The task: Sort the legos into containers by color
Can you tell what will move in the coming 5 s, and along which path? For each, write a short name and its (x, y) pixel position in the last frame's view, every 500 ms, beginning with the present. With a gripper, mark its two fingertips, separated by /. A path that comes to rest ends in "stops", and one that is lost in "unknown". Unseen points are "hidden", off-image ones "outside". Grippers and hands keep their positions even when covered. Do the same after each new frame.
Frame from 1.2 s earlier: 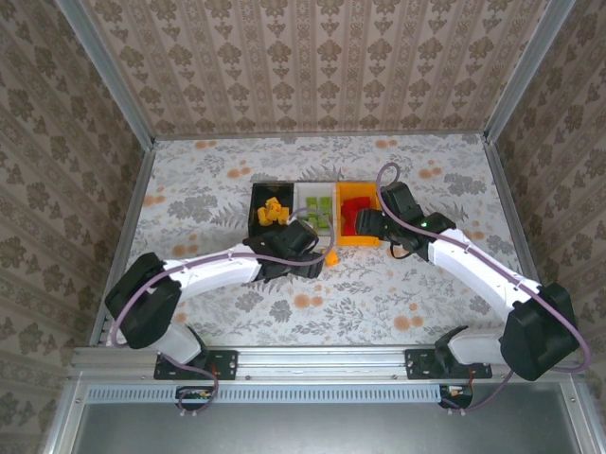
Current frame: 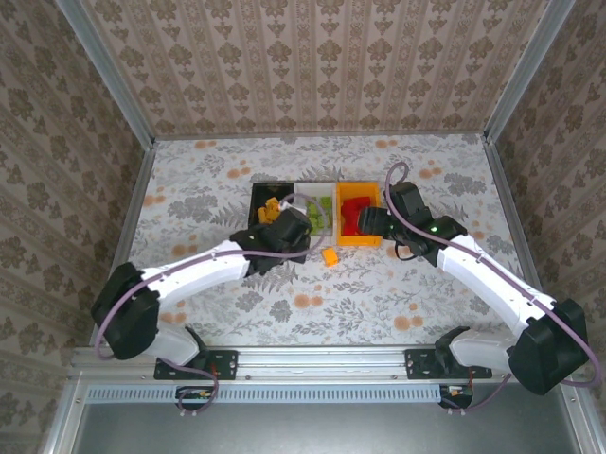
orange lego brick: (329, 256) (329, 256) (329, 256) hidden hidden hidden (266, 222) (266, 229) stops
robot's left gripper: (292, 239)/(302, 242) (260, 209)/(276, 208) (258, 197)/(293, 197) (232, 230)/(267, 226) (220, 237)/(255, 231) (212, 250)/(247, 241) (209, 251)/(243, 242) (206, 243)/(241, 234) (208, 214)/(243, 208) (168, 209)/(201, 204) (175, 214)/(208, 211)
robot's right gripper: (366, 218)/(391, 222) (365, 223)/(390, 227) (331, 255)/(356, 251) (321, 258)/(340, 253) (321, 258)/(330, 255) (283, 232)/(293, 229) (256, 207)/(272, 204) (270, 198)/(296, 192) (345, 217)/(381, 216) (383, 219)/(419, 225) (393, 214)/(431, 219)

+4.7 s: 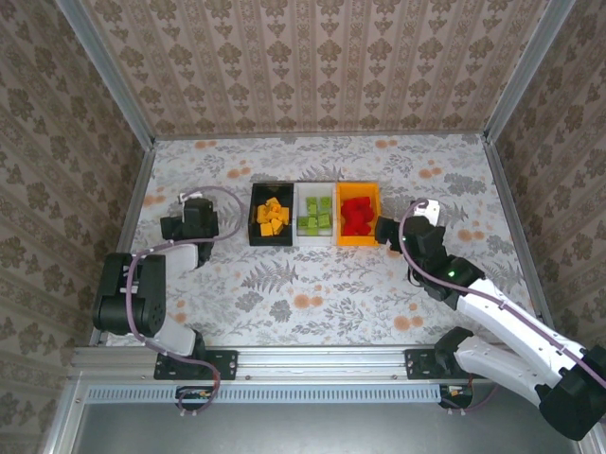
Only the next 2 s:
robot's left gripper: (170, 220)/(202, 216) (179, 210)/(212, 209) (177, 216)/(210, 214) stops
robot's right gripper: (386, 218)/(423, 225) (404, 218)/(442, 224) (430, 212)/(465, 220) (412, 213)/(445, 217) (413, 210)/(446, 214)

